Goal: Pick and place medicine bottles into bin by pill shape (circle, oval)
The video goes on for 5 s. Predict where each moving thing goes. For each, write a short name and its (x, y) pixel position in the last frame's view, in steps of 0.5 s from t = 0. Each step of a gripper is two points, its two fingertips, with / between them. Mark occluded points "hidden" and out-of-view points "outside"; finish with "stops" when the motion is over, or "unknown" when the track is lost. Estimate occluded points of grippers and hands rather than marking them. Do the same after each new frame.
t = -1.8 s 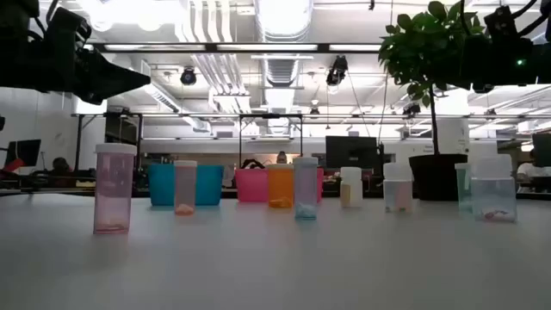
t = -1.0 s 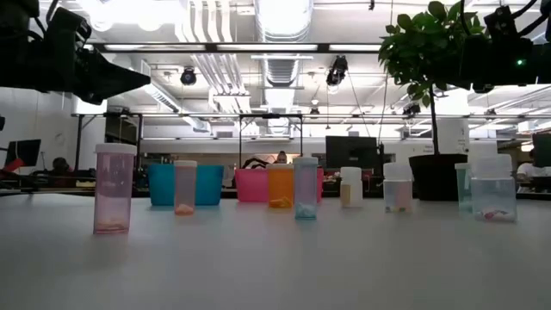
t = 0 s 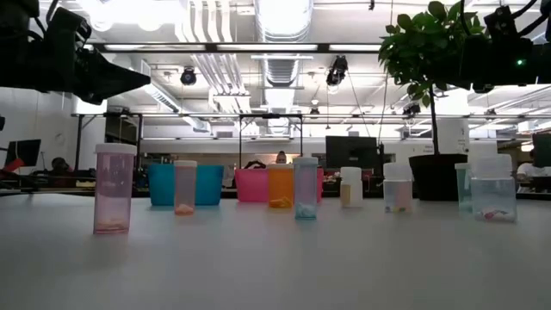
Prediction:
robot's left gripper: (149, 88)/(149, 88) (149, 88)/(149, 87) (149, 88)/(149, 88) (149, 88)/(149, 87) (149, 88)/(149, 88) (149, 88)/(149, 87) (150, 79)/(149, 78) (150, 65)/(150, 64) (150, 55)/(150, 54) (150, 30)/(150, 29) (164, 1)/(164, 1)
robot's right gripper: (414, 81)/(419, 82) (414, 81)/(419, 82) (414, 81)/(419, 82) (414, 81)/(419, 82) (414, 81)/(419, 82) (414, 81)/(419, 82) (415, 75)/(418, 90) (415, 76)/(418, 91) (417, 83)/(424, 92) (426, 78)/(437, 82) (392, 49)/(397, 54)

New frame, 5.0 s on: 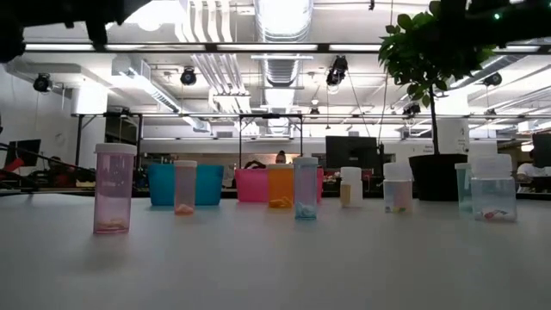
orange pill bottle: (281, 186) (281, 186) (281, 186) (281, 186) (281, 186) (281, 186) (281, 186) (281, 186) (281, 186) (281, 186) (273, 159)
robot's left gripper: (164, 1)/(164, 1) (183, 7)/(184, 7) (197, 19)/(197, 20) (191, 14)/(191, 15) (181, 28)/(181, 28) stops
robot's right gripper: (392, 49)/(397, 54) (350, 48)/(352, 51) (304, 70)/(306, 72) (287, 100)/(289, 100) (274, 119)/(274, 118) (265, 122)/(269, 122) (273, 152)/(276, 149) (277, 170)/(281, 164) (272, 171)/(277, 167) (275, 180)/(279, 176) (276, 178)/(280, 174)

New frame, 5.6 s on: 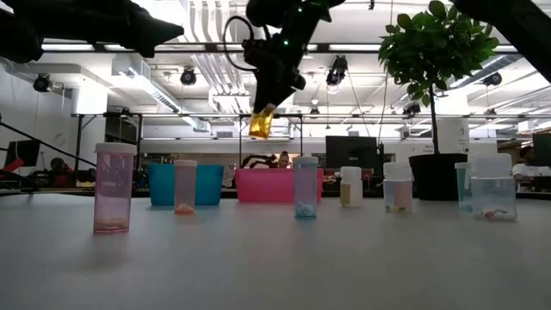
orange pill bottle: (263, 120) (264, 150) (266, 170) (268, 177) (268, 177) hidden hidden hidden hidden hidden hidden
robot's left gripper: (181, 30)/(182, 30) (182, 29)/(182, 29) (182, 29)/(182, 29) (182, 29)/(183, 30) (182, 29)/(183, 30) (182, 29)/(182, 29) (182, 29)/(183, 30) (183, 30)/(183, 31) (183, 30)/(184, 30) (196, 52)/(197, 52) (221, 40)/(221, 40)
robot's right gripper: (258, 112)/(266, 113) (261, 149)/(270, 148) (263, 162)/(272, 161) (260, 167)/(269, 165) (260, 168)/(269, 166) (254, 166)/(267, 164) (252, 138)/(266, 138) (244, 88)/(250, 90) (283, 55)/(284, 57) (332, 12)/(329, 17) outside

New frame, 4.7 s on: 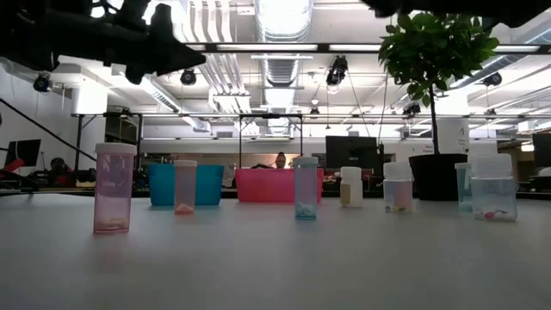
robot's left gripper: (203, 59)/(204, 58) (227, 37)/(227, 36) (207, 29)/(208, 27) (10, 4)/(10, 3) outside outside outside outside outside outside outside

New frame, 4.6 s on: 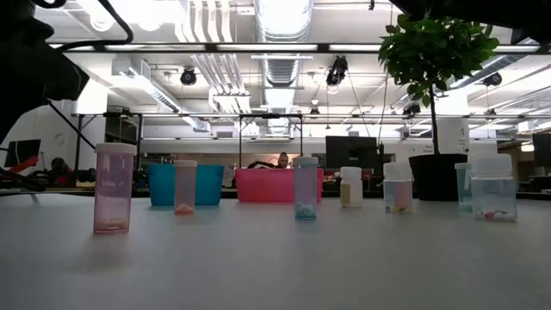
pale pink pill bottle: hidden hidden (20, 149) (117, 136) (194, 125) hidden hidden hidden hidden hidden hidden
robot's left gripper: outside outside (15, 109)/(25, 108) (149, 104)/(155, 100) (187, 133)/(191, 132) (187, 161)/(189, 163) (190, 164)/(193, 166) (184, 168)/(186, 170) (180, 172)/(183, 174) (180, 172)/(183, 174) (179, 167)/(183, 169)
robot's right gripper: outside outside outside outside/(368, 2) (369, 3)/(368, 4) (369, 5)/(367, 7) stops

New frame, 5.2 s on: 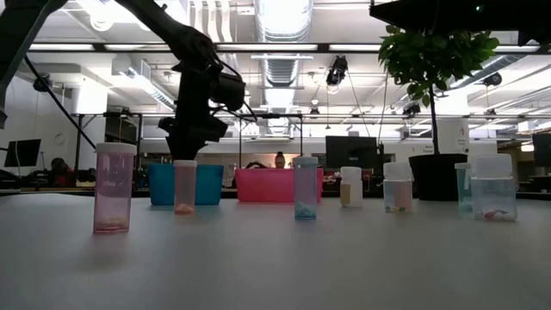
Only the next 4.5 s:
robot's left gripper: (178, 171)/(181, 173) (178, 174)/(182, 176) (179, 174)/(184, 177) (180, 157)/(186, 160) (211, 97)/(216, 96) (228, 44)/(231, 42) (217, 36)/(220, 36) (217, 41)/(220, 42) stops
robot's right gripper: (368, 8)/(367, 9) (368, 6)/(367, 7) (368, 5)/(367, 7) (368, 5)/(367, 7) (367, 16)/(364, 21) (332, 54)/(332, 63) (336, 108)/(343, 114) (349, 145)/(364, 146) (340, 165)/(361, 165) (343, 181)/(358, 179)

